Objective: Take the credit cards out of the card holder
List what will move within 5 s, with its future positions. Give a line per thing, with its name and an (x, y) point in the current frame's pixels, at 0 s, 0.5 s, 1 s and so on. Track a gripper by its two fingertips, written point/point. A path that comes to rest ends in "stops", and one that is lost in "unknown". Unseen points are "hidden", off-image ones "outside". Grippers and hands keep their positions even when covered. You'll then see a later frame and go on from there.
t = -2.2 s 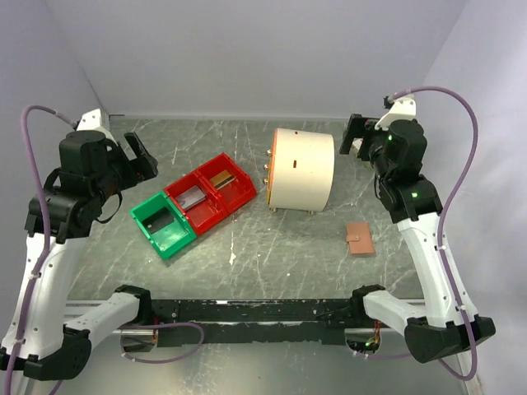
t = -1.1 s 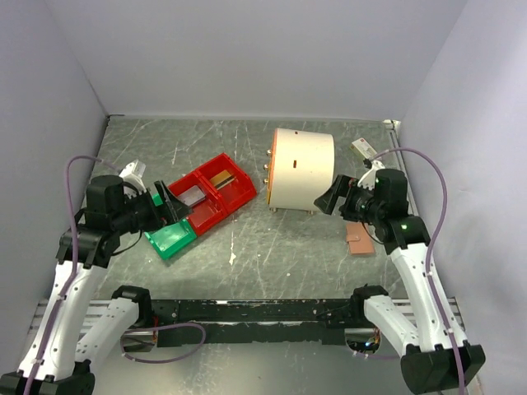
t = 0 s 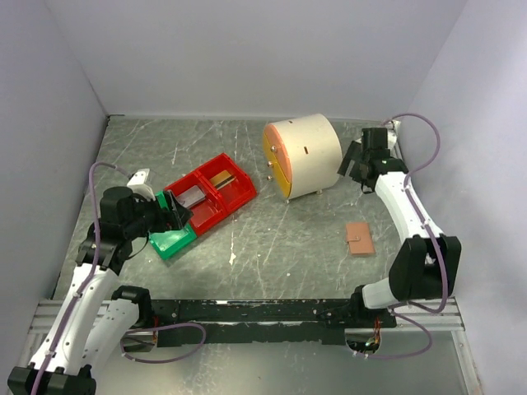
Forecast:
round cream drawer cabinet: (302, 157) (302, 157) (302, 157) (310, 149) (320, 139) (326, 130) (333, 125) stops
robot's left gripper: (169, 213)/(191, 212) (165, 211)/(188, 210) (164, 211)/(187, 209) (165, 213)/(188, 210) (165, 214)/(188, 211) (165, 214)/(188, 211) (164, 215)/(187, 211) (162, 217)/(186, 212) (154, 217)/(178, 210) stops
robot's right gripper: (346, 172)/(371, 183) (322, 165)/(347, 177) (278, 197)/(307, 205) (302, 181)/(330, 190) (326, 166)/(354, 175) (336, 158)/(364, 161) (351, 153)/(378, 160) (336, 154)/(361, 164) (231, 193)/(252, 187) (214, 208)/(233, 199) (211, 207)/(227, 200)

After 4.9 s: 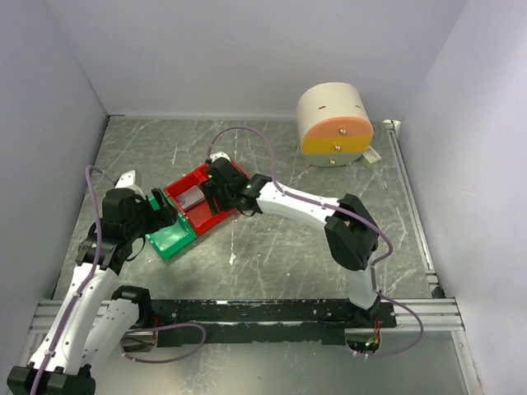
joined green and red bins: (194, 206) (193, 205) (192, 204) (194, 203) (205, 200) (242, 197) (255, 200) (252, 197) stops
robot's right gripper: (212, 208)/(228, 201) (208, 199)/(220, 194) (211, 198)/(223, 191) (210, 195)/(217, 191) (221, 195)/(227, 193) (260, 199)/(266, 198) (272, 205)/(279, 204) (269, 202)/(276, 202) (261, 197)/(282, 196) (346, 201)/(371, 218) (361, 220)/(382, 239)

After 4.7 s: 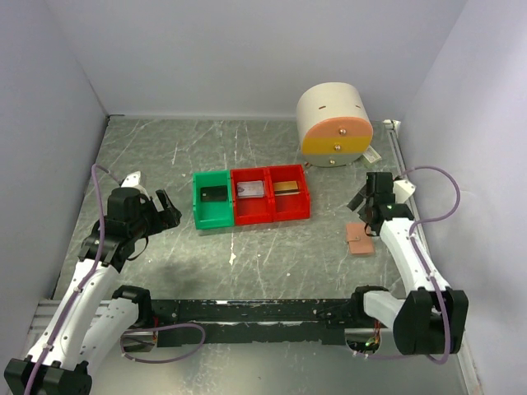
brown leather card holder: (360, 239) (354, 239) (330, 239) (321, 239) (320, 238) (317, 237) (306, 240) (280, 257) (264, 268) stops
robot's left gripper: (155, 221)/(180, 213) (155, 221)/(180, 213) (156, 221)/(180, 214) (159, 224)/(183, 216) (160, 224)/(185, 217) (160, 224)/(185, 217) (160, 224)/(185, 217) (161, 225)/(185, 218) (164, 226)/(188, 220) (163, 218)/(188, 214) (174, 220)/(197, 218)
robot's right gripper: (358, 208)/(381, 228) (353, 226)/(369, 241) (325, 239)/(338, 250) (304, 245)/(320, 254) (326, 235)/(338, 250) (326, 239)/(329, 244) (319, 239)/(321, 242) (288, 251)/(290, 252) (268, 256)/(273, 256) (274, 255)/(285, 254) (270, 252)/(285, 253)

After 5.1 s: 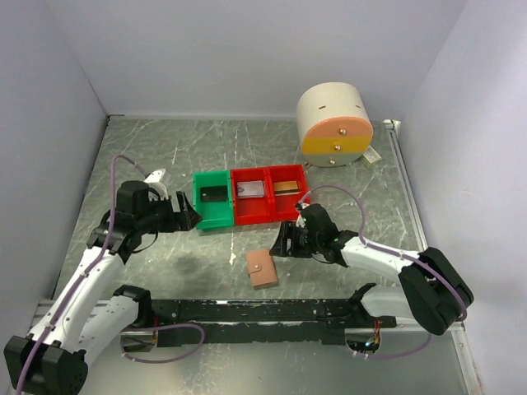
robot's left gripper: (180, 219)/(202, 218) (234, 257)/(252, 262) (258, 258)/(277, 262) (251, 264)/(269, 266) (253, 268)/(266, 269) (257, 269)/(260, 269) (252, 270)/(254, 270) (257, 266)/(272, 266) (247, 266)/(263, 266) (254, 263)/(261, 264) (255, 263)/(258, 263)
robot's right gripper: (270, 252)/(285, 254) (269, 257)/(280, 258) (273, 265)/(280, 267) (272, 268)/(279, 270) (270, 267)/(277, 269) (268, 269)/(273, 270) stops

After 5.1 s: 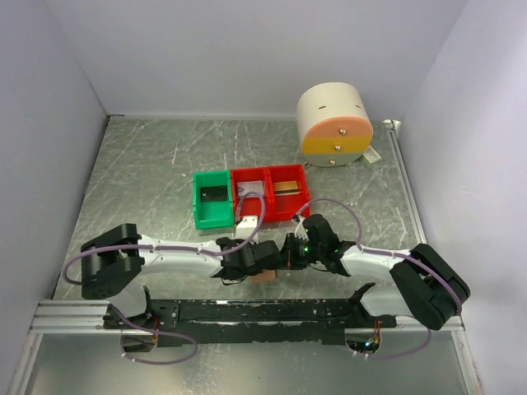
brown leather card holder: (261, 264) (261, 265) (261, 265) (261, 265) (260, 265) (264, 264) (274, 264) (268, 264) (266, 265) stops
robot's left gripper: (251, 263)/(254, 263) (242, 265)/(257, 264) (236, 265)/(246, 264) (238, 265)/(239, 265) (237, 264)/(237, 264) (253, 256)/(253, 256) (262, 252)/(262, 252) (232, 260)/(232, 260) (228, 267)/(228, 267) stops
robot's right gripper: (271, 267)/(272, 267) (271, 267)/(272, 267) (271, 267)/(272, 267) (271, 267)/(272, 267) (267, 260)/(278, 261) (267, 251)/(282, 250) (279, 237)/(297, 239) (269, 252)/(281, 255) (266, 256)/(278, 260) stops

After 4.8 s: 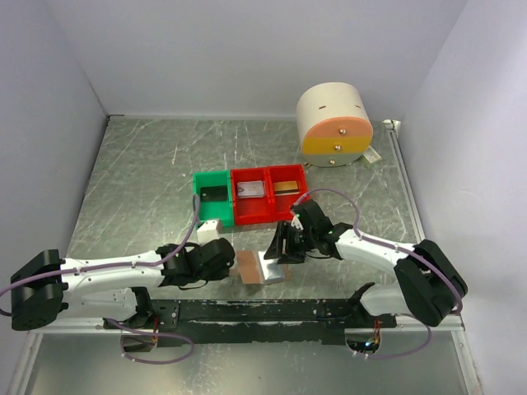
robot's left gripper: (228, 269)/(228, 269) (227, 271)/(227, 271) (227, 274)/(227, 274) (227, 274)/(227, 274) (227, 275)/(227, 275) (227, 275)/(227, 275) (225, 272)/(227, 272) (219, 271)/(234, 265) (234, 263)/(242, 259) (238, 271)/(241, 270) (242, 267)/(245, 265)
robot's right gripper: (265, 257)/(277, 261) (265, 252)/(277, 256) (265, 255)/(279, 258) (262, 257)/(274, 260) (261, 252)/(277, 255) (252, 259)/(264, 261) (238, 267)/(250, 270) (245, 270)/(250, 272) (250, 272)/(252, 273) (249, 267)/(252, 268) (262, 248)/(266, 248)

